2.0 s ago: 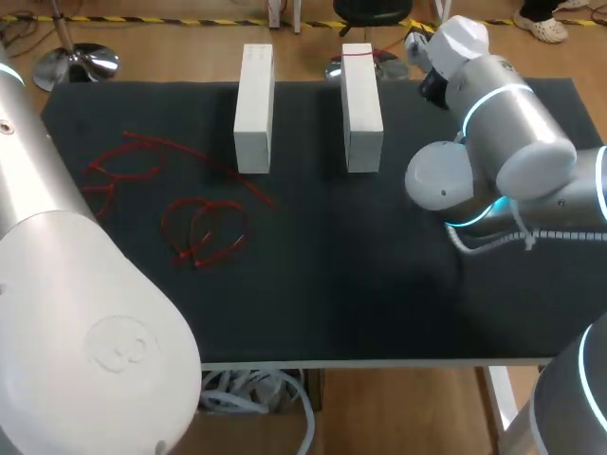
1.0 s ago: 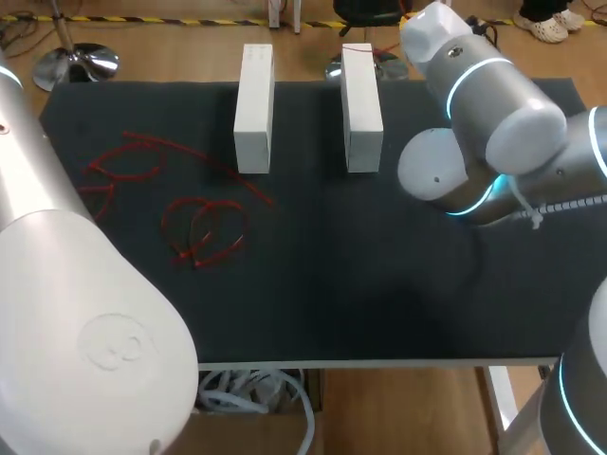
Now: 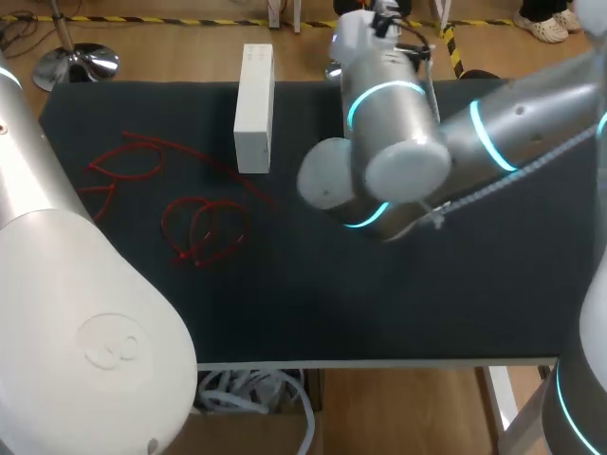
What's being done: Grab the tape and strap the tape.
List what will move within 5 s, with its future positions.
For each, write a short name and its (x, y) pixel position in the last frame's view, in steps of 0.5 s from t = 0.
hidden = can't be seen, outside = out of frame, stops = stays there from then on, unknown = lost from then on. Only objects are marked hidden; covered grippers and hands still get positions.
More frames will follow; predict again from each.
red zip tie: (353, 21) (332, 19) (318, 19) (312, 18) (309, 17) stops

